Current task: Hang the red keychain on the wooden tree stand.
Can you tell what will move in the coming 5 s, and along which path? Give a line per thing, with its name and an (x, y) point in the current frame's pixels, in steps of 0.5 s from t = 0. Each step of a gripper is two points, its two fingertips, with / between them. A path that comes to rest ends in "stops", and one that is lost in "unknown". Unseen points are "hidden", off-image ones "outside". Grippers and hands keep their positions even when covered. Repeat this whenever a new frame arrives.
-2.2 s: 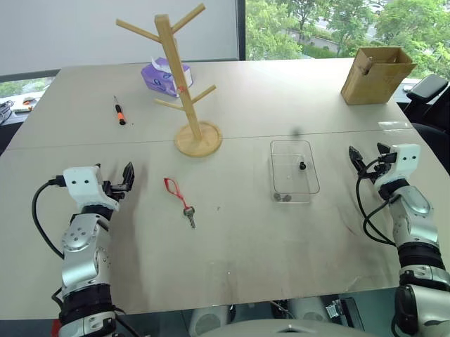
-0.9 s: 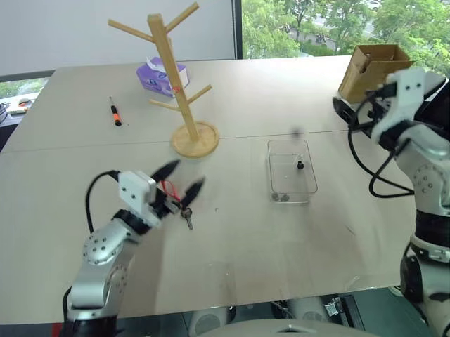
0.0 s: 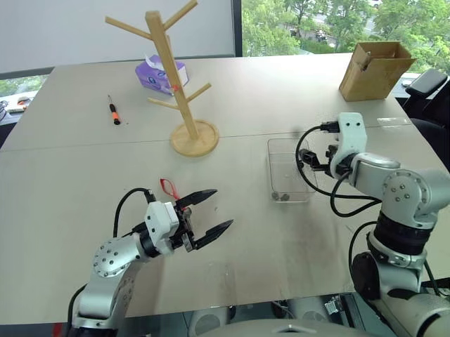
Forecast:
clear plastic container with screws: (293, 171) (292, 171) (290, 168) (311, 138) (341, 139) (371, 141) (389, 142) stops
left gripper: (217, 190)/(233, 220) (216, 188)/(234, 217) (216, 188)/(234, 215) (217, 185)/(236, 213) (209, 178)/(230, 199) (201, 171)/(225, 185) (183, 169)/(210, 174) (165, 177)/(192, 176) (170, 185)/(194, 185) (172, 188)/(194, 187) (172, 190)/(189, 189)
right gripper: (301, 154)/(325, 150) (290, 164)/(311, 161) (297, 161)/(302, 159) (320, 131)/(325, 129) (342, 120)/(355, 115) (363, 110)/(385, 100) (358, 143)/(378, 123) (329, 219)/(333, 184) (325, 244)/(322, 205) (320, 243)/(317, 204) (316, 242)/(313, 204)

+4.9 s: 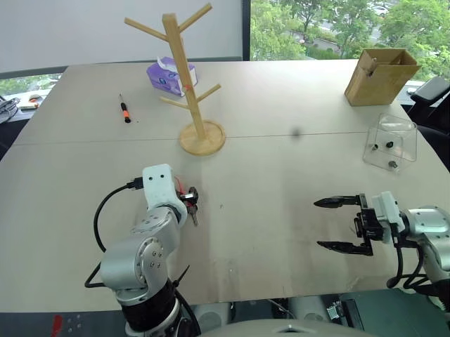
red keychain with key: (181, 202) (179, 201) (174, 187) (154, 132) (168, 105) (173, 101) (178, 99) (180, 100) (182, 104) (186, 98) (192, 103)
left gripper: (173, 189)/(193, 188) (167, 192)/(172, 192) (167, 179)/(173, 179) (152, 130)/(157, 130) (165, 102)/(171, 103) (171, 98)/(176, 99) (176, 95)/(181, 96) (179, 95)/(184, 96) (181, 97)/(186, 98) (187, 93)/(192, 95) (161, 123)/(182, 122)
right gripper: (316, 242)/(314, 204) (313, 243)/(310, 204) (307, 203)/(307, 164) (307, 139)/(311, 98) (304, 141)/(307, 100) (304, 142)/(306, 102) (303, 142)/(306, 102) (301, 142)/(304, 101) (299, 141)/(303, 100) (299, 143)/(303, 101) (298, 137)/(310, 109)

